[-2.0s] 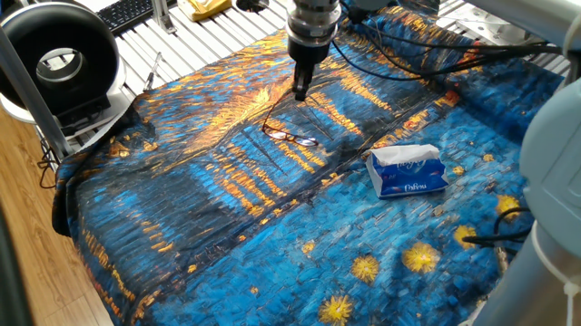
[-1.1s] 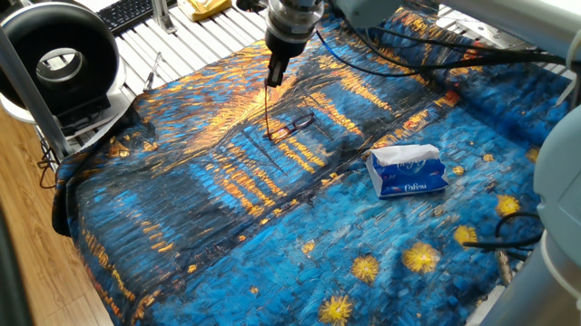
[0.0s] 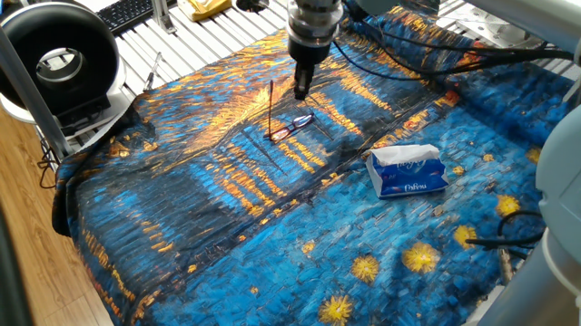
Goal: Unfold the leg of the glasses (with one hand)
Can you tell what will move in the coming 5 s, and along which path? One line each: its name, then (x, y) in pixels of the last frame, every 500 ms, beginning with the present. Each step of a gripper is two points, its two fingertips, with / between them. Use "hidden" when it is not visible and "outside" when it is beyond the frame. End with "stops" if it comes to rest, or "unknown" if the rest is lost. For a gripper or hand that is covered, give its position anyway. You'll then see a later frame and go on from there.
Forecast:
gripper: (298, 101)/(300, 94) (299, 117)/(300, 106) (300, 127)/(298, 111) (298, 131)/(294, 115) (294, 133)/(291, 117) (290, 135)/(286, 121) (290, 136)/(287, 122) (293, 138)/(290, 125) stops

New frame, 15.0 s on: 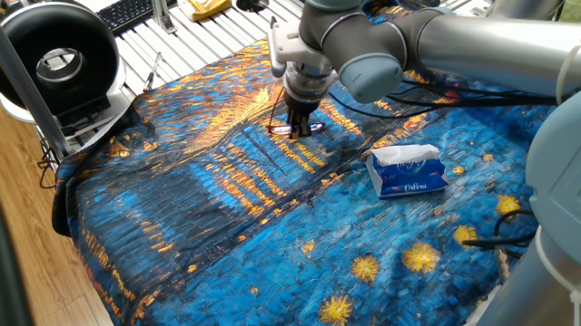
red-framed glasses: (296, 120) (297, 121) (296, 122) (296, 119) (297, 114) (299, 109) (301, 109) (303, 108) (306, 105) (310, 101) (306, 99)
gripper: (292, 137)/(290, 123) (292, 138)/(290, 126) (289, 134)/(288, 129) (288, 129)/(288, 125) (289, 123)/(289, 120) (291, 117)/(291, 114) (294, 113)/(294, 109) (298, 106)/(298, 103) (300, 100)/(300, 98) (305, 93)/(305, 91) (303, 90)/(303, 89)

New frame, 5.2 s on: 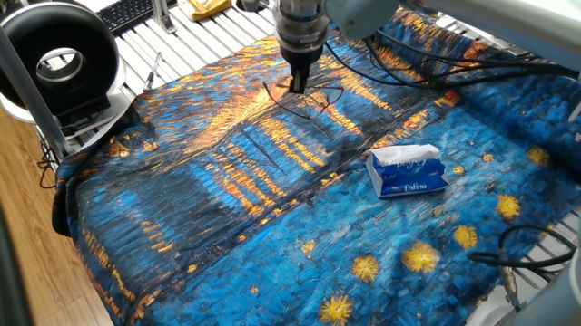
red-framed glasses: (305, 99) (296, 97) (284, 95) (275, 93) (271, 91) (271, 93) (270, 94) (270, 94) (272, 97) (275, 97) (286, 103)
gripper: (300, 89)/(300, 89) (295, 85)/(295, 85) (278, 84)/(278, 84) (267, 80)/(267, 79) (266, 78)/(266, 77) (266, 81)/(267, 81) (265, 82)/(265, 81) (265, 83)/(265, 82) (267, 85)/(267, 83) (270, 87)/(271, 84) (273, 94)/(276, 82)

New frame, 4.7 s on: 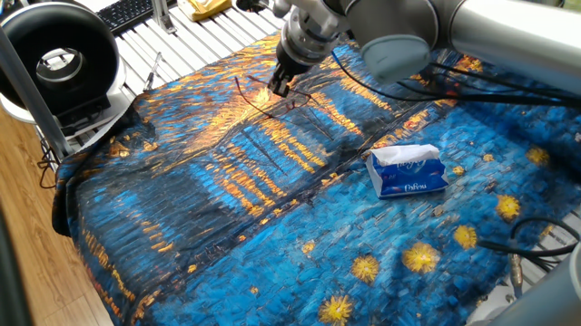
red-framed glasses: (276, 97) (292, 107) (299, 111) (300, 111) (300, 111) (300, 111) (300, 111) (301, 109) stops
gripper: (270, 88)/(272, 84) (276, 94)/(279, 82) (285, 94)/(288, 81) (294, 94)/(296, 83) (304, 93)/(306, 87) (303, 92)/(303, 90) (300, 90)/(300, 89) (306, 84)/(306, 83) (319, 80)/(319, 80) (323, 82)/(323, 81) (327, 85)/(327, 85)

